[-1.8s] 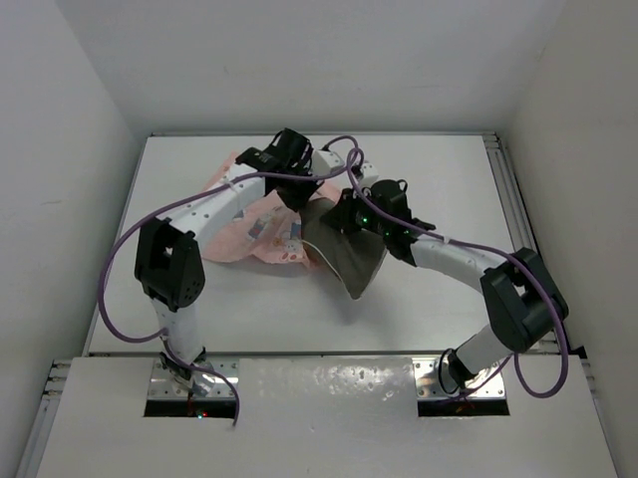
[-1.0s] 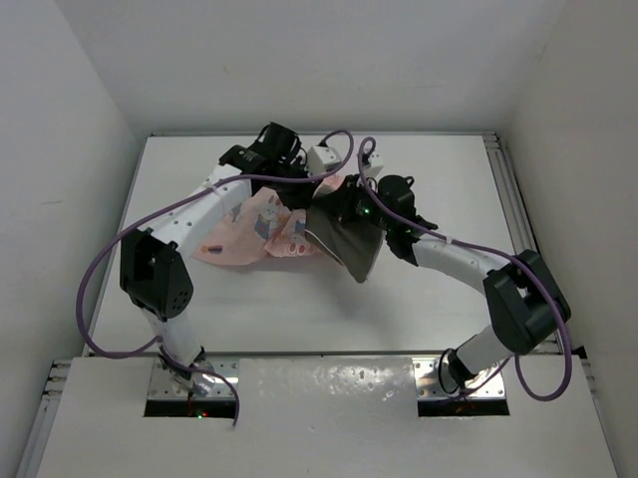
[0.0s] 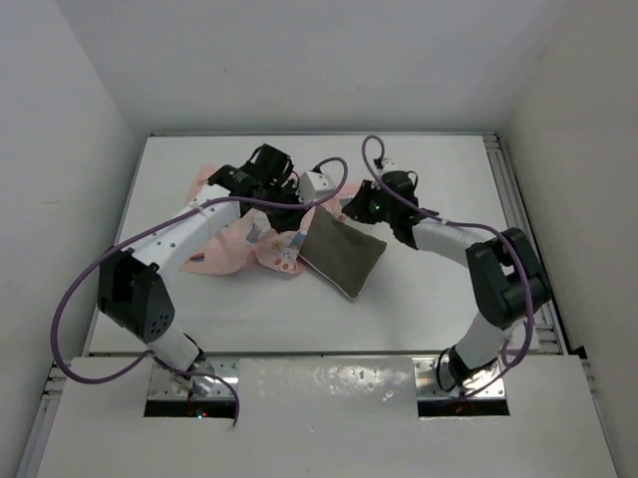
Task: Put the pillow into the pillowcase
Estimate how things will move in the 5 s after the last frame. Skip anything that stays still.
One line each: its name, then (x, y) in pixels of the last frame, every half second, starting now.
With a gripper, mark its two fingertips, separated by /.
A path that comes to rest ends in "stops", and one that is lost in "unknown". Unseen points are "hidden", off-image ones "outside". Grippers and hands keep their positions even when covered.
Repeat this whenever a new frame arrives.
grey pillow with white piping: (340, 251) (340, 251) (342, 250) (358, 244) (330, 231) (258, 241) (249, 258) (249, 270) (265, 276) (285, 278) (284, 275)
pink cartoon-print pillowcase: (257, 219) (255, 217) (257, 219) (268, 233) (275, 212) (272, 189) (252, 189) (233, 196) (240, 203) stops
robot's left gripper: (299, 227)/(300, 230) (289, 255)/(298, 276) (295, 270)/(296, 272) (323, 219)/(324, 221) (283, 186)/(283, 188) (262, 192)/(263, 193) (225, 239)/(226, 240) (201, 263)/(208, 268) (228, 222)/(247, 241) (249, 227)/(265, 242) (265, 232)/(274, 242)
robot's right gripper: (343, 210)/(346, 210) (342, 195)/(363, 203) (348, 203)/(349, 204) (364, 206)/(365, 206) (373, 192)/(374, 193) (372, 182)/(377, 184) (290, 236)/(317, 232) (256, 249)/(267, 247) (278, 246)/(279, 245) (287, 248)/(312, 240) (287, 268)/(314, 255)

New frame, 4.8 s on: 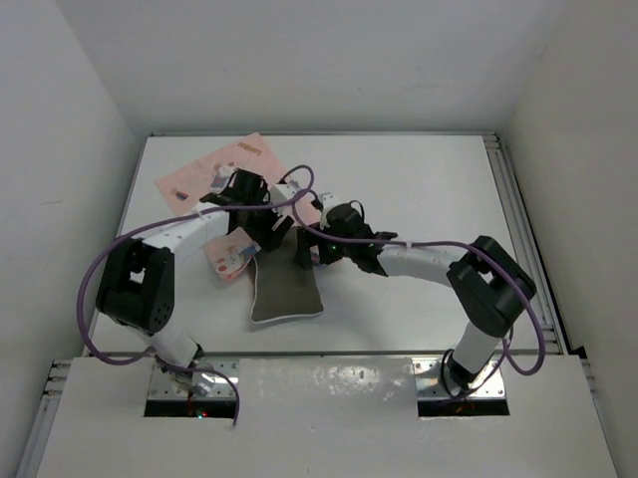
grey pillow with white piping: (285, 278) (283, 270) (286, 264) (293, 262) (294, 265) (293, 267) (301, 263) (304, 254) (306, 246) (307, 243) (307, 240)
pink cartoon-print pillowcase: (244, 205) (242, 201) (241, 199) (241, 200) (241, 199) (242, 198) (254, 199) (272, 200) (287, 200) (283, 195) (280, 191)
robot's left gripper: (263, 227)/(278, 245) (269, 236)/(270, 237) (265, 225)/(267, 227) (259, 229)/(263, 233) (265, 220)/(266, 222) (270, 224)/(271, 225) (275, 214)/(276, 215) (287, 216)/(287, 218) (294, 225)/(294, 227) (295, 224)/(296, 226) (293, 218)/(294, 220)
robot's right gripper: (295, 259)/(323, 248) (288, 271)/(301, 265) (287, 255)/(290, 253) (297, 252)/(300, 250) (297, 255)/(303, 252) (280, 257)/(299, 251) (288, 239)/(292, 237) (293, 220)/(298, 218) (304, 219)/(308, 220) (301, 212)/(305, 213) (296, 204)/(301, 206)

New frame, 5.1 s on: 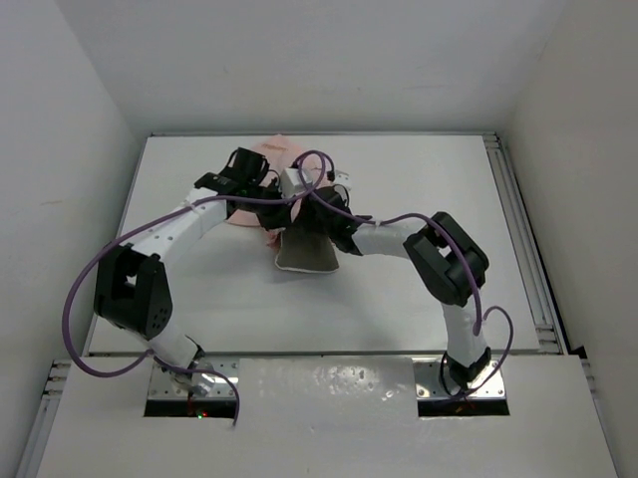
grey pillow with white piping: (307, 239) (310, 242) (312, 246) (313, 249) (311, 250) (307, 243) (309, 210) (317, 187) (324, 176) (322, 190) (314, 274)
pink cartoon-print pillowcase: (279, 189) (284, 190) (289, 192) (290, 193) (292, 193) (299, 192) (303, 186) (320, 194) (329, 189) (321, 191) (316, 217)
robot's left gripper: (292, 224)/(293, 226) (279, 210)/(292, 224) (263, 234)/(271, 242) (264, 247)/(279, 258) (282, 248)/(284, 249) (269, 214)/(270, 215) (255, 176)/(256, 177) (255, 151)/(256, 152) (268, 160)/(269, 161) (255, 167)/(257, 168) (237, 239)/(244, 248)
robot's right gripper: (296, 211)/(315, 217) (325, 234)/(353, 231) (353, 225)/(382, 229) (359, 225)/(361, 225) (354, 241)/(355, 241) (357, 219)/(357, 219) (382, 181)/(382, 181) (404, 131)/(405, 132) (405, 129)/(405, 130) (402, 157)/(403, 158) (378, 238)/(378, 239)

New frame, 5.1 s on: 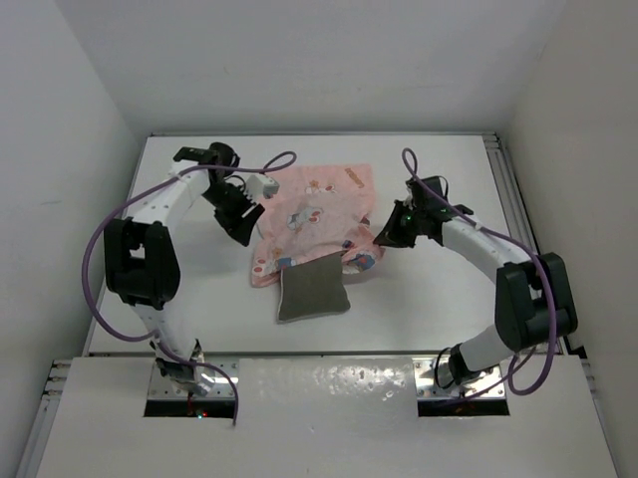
grey pillow with white piping: (313, 286) (315, 283) (315, 283) (315, 282) (316, 278) (325, 264) (316, 236) (318, 221) (358, 204) (337, 204) (323, 241)
pink cartoon-print pillowcase: (316, 220) (316, 220) (317, 219) (314, 216) (313, 212) (315, 212) (314, 205) (314, 197) (302, 221) (282, 211) (309, 204)
robot's left gripper: (242, 234)/(250, 245) (297, 235)/(306, 249) (312, 238)/(317, 246) (315, 235)/(316, 236) (313, 234)/(314, 235) (313, 234)/(314, 236) (326, 222)/(326, 223) (329, 210)/(329, 212) (321, 154)/(322, 156) (318, 167)/(320, 168) (323, 177)/(324, 178)
robot's right gripper: (375, 241)/(376, 242) (379, 236)/(380, 237) (381, 236)/(405, 244) (339, 260)/(369, 254) (313, 277)/(344, 266) (324, 251)/(327, 251) (320, 206)/(322, 206) (326, 192)/(328, 193) (337, 169)/(372, 173) (368, 191)/(402, 198) (331, 218)/(358, 227)

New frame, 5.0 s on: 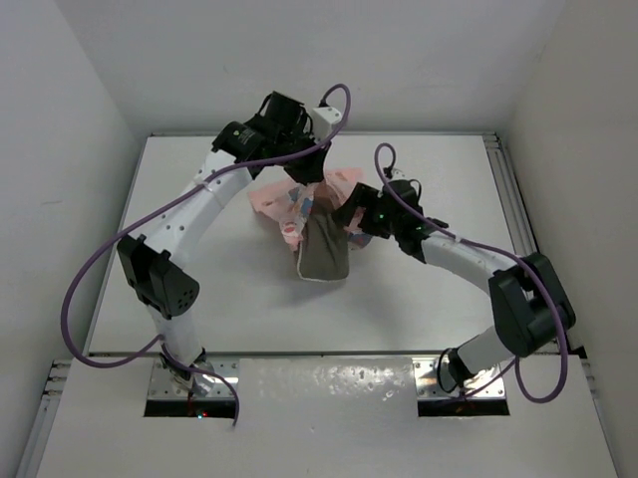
grey pillow with white piping: (323, 241) (319, 256) (320, 265) (323, 268) (325, 266) (328, 264) (343, 221) (352, 172) (353, 215) (356, 210) (351, 250)
pink cartoon-print pillowcase: (309, 204) (317, 213) (324, 217) (327, 217) (327, 216) (327, 214) (327, 203) (317, 163) (321, 207) (341, 196) (339, 211)
robot's left gripper: (322, 177)/(324, 178) (318, 179)/(320, 180) (287, 205)/(304, 226) (255, 279)/(261, 291) (275, 273)/(282, 285) (286, 279)/(287, 280) (284, 221)/(285, 222) (275, 126)/(276, 129) (287, 176)/(288, 178) (280, 171)/(282, 172) (264, 263)/(265, 264)
robot's right gripper: (334, 215)/(361, 224) (338, 229)/(340, 229) (336, 232)/(337, 232) (334, 231)/(335, 231) (338, 228)/(339, 228) (340, 227)/(341, 228) (370, 211)/(371, 211) (386, 150)/(387, 151) (383, 208)/(384, 209) (395, 187)/(397, 188) (372, 247)/(391, 253)

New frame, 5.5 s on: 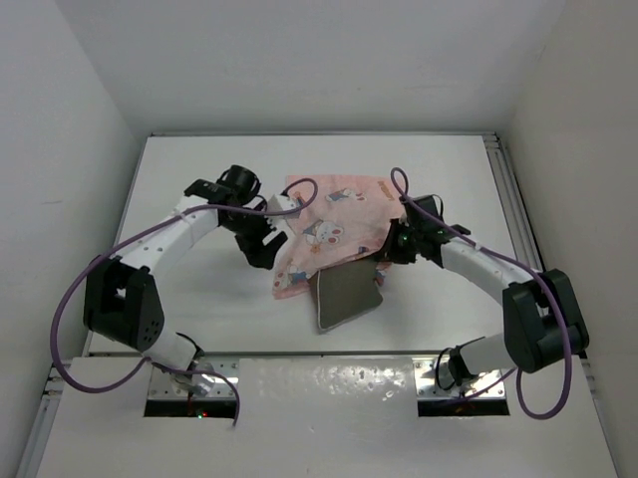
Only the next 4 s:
grey pillow with white piping: (347, 291) (348, 275) (349, 272) (352, 251) (353, 253) (341, 247) (333, 219) (331, 208) (342, 211)
pink cartoon-print pillowcase: (336, 228) (321, 219) (317, 217) (304, 210) (307, 212) (310, 210) (319, 214) (317, 212) (309, 226)
robot's left gripper: (263, 247)/(273, 268) (313, 240)/(323, 259) (325, 252)/(325, 254) (322, 229)/(323, 230) (326, 235)/(328, 236) (331, 233)/(332, 234) (341, 206)/(342, 208) (345, 201)/(345, 202) (342, 194)/(342, 195)
robot's right gripper: (376, 258)/(377, 258) (364, 229)/(365, 230) (360, 226)/(361, 226) (344, 192)/(371, 201) (370, 253)/(398, 263) (349, 255)/(350, 256) (339, 205)/(342, 205) (332, 192)/(336, 193) (330, 190)/(359, 193)

